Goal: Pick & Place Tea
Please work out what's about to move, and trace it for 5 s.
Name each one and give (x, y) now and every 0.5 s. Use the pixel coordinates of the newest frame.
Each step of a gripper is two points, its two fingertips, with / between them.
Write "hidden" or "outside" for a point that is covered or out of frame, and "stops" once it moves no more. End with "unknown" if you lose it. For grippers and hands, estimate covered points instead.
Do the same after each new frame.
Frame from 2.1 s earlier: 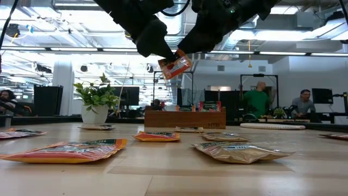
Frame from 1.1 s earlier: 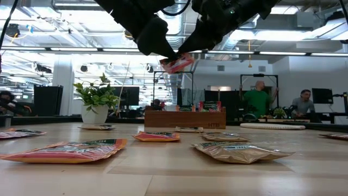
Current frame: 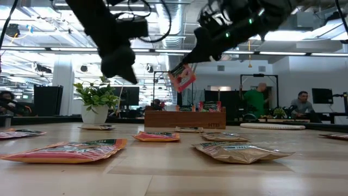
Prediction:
orange tea packet: (182, 77) (182, 90) (184, 95) (185, 100) (186, 103) (186, 113) stops
robot's left gripper: (134, 76)/(136, 82) (131, 78)/(134, 85) (132, 78)/(135, 84) (134, 79)/(137, 85) (134, 79)/(137, 85) (134, 79)/(137, 85) (134, 80)/(136, 86) (114, 107)/(113, 111) (92, 108)/(87, 113) (84, 83)/(79, 85) (80, 66)/(70, 62)
robot's right gripper: (182, 62)/(182, 62) (186, 77)/(186, 77) (187, 86)/(187, 86) (187, 87)/(187, 87) (188, 91)/(188, 91) (187, 91)/(188, 91) (186, 91)/(189, 91) (186, 73)/(186, 72) (191, 75)/(190, 76) (169, 110)/(168, 109) (168, 115)/(167, 115)

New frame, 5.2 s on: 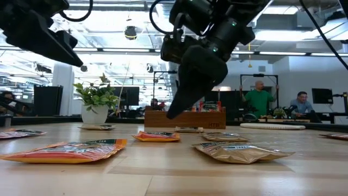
orange tea packet: (157, 137) (154, 137) (151, 135) (155, 132) (156, 119) (171, 96) (184, 85) (185, 97) (184, 108) (185, 111) (185, 114)
robot's right gripper: (169, 117)/(168, 117) (165, 138)/(164, 137) (169, 141)/(169, 141) (169, 135)/(169, 135) (165, 111)/(165, 111) (179, 80)/(179, 80) (191, 76)/(191, 76) (190, 88)/(190, 88) (187, 97)/(187, 97) (189, 100)/(189, 100) (189, 102)/(189, 101)

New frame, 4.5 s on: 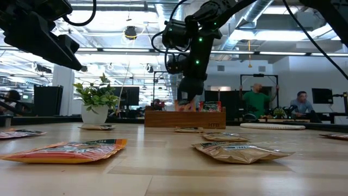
orange tea packet: (13, 134) (13, 134) (13, 134) (13, 134) (13, 134) (13, 134) (13, 134) (16, 134) (21, 134) stops
robot's left gripper: (81, 66)/(71, 61) (81, 66)/(71, 61) (79, 66)/(68, 61) (52, 100)/(38, 95) (39, 121)/(26, 120) (40, 119)/(30, 118) (30, 134)/(18, 135) (38, 127)/(32, 127) (42, 125)/(42, 125) (47, 124)/(41, 125) (61, 124)/(52, 126)
robot's right gripper: (189, 100)/(189, 100) (189, 102)/(189, 101) (195, 94)/(196, 90) (213, 88)/(212, 86) (228, 76)/(226, 76) (234, 75)/(232, 77) (237, 82)/(235, 84) (237, 81)/(235, 83) (237, 80)/(235, 82) (237, 79)/(234, 82) (234, 75)/(232, 78)

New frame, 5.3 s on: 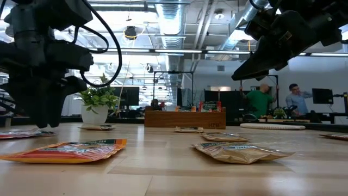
orange tea packet: (20, 134) (28, 134) (37, 133) (44, 133) (45, 132) (46, 131) (49, 129) (54, 128) (63, 131) stops
robot's left gripper: (55, 126)/(44, 126) (47, 139)/(36, 141) (53, 136)/(49, 137) (63, 120)/(59, 120) (62, 127)/(58, 128) (63, 128)/(59, 128) (55, 136)/(53, 137) (61, 131)/(61, 131) (67, 126)/(67, 126) stops

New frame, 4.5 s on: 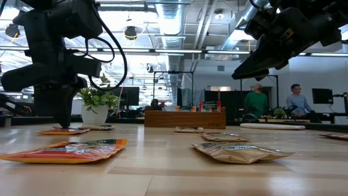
orange tea packet: (63, 131) (63, 131) (63, 131) (63, 131) (67, 130) (73, 129) (78, 115) (149, 59) (156, 59) (164, 58) (165, 68)
robot's left gripper: (67, 125)/(67, 125) (67, 124)/(67, 124) (68, 121)/(68, 121) (68, 120)/(62, 123) (69, 129)/(64, 131) (64, 134)/(63, 134) (79, 98)/(79, 98) (142, 46)/(142, 46) (160, 40)/(160, 40) (155, 46)/(155, 46) (159, 57)/(159, 57)
robot's right gripper: (235, 74)/(232, 77) (235, 74)/(232, 77) (235, 74)/(232, 77) (235, 74)/(232, 77) (235, 74)/(232, 77) (235, 74)/(232, 77) (228, 60)/(226, 65) (218, 34)/(214, 42) (180, 43)/(179, 49) (167, 39)/(168, 45) (167, 39)/(168, 42)

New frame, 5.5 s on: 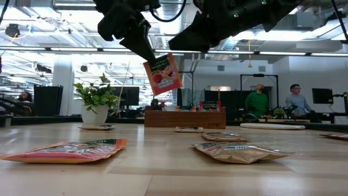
orange tea packet: (163, 74) (166, 72) (170, 71) (171, 70) (172, 70) (172, 76) (179, 96) (182, 105) (183, 108) (184, 110) (184, 112)
robot's left gripper: (156, 62)/(156, 62) (159, 59)/(159, 59) (162, 57)/(162, 57) (163, 56)/(163, 56) (161, 57)/(160, 58) (112, 80)/(111, 84) (89, 103)/(88, 108) (89, 100)/(88, 104) stops
robot's right gripper: (169, 44)/(169, 47) (170, 50)/(171, 54) (171, 53)/(172, 55) (172, 54)/(172, 54) (172, 55)/(172, 55) (173, 60)/(173, 60) (179, 90)/(179, 90) (185, 95)/(185, 95) (187, 98)/(187, 98) stops

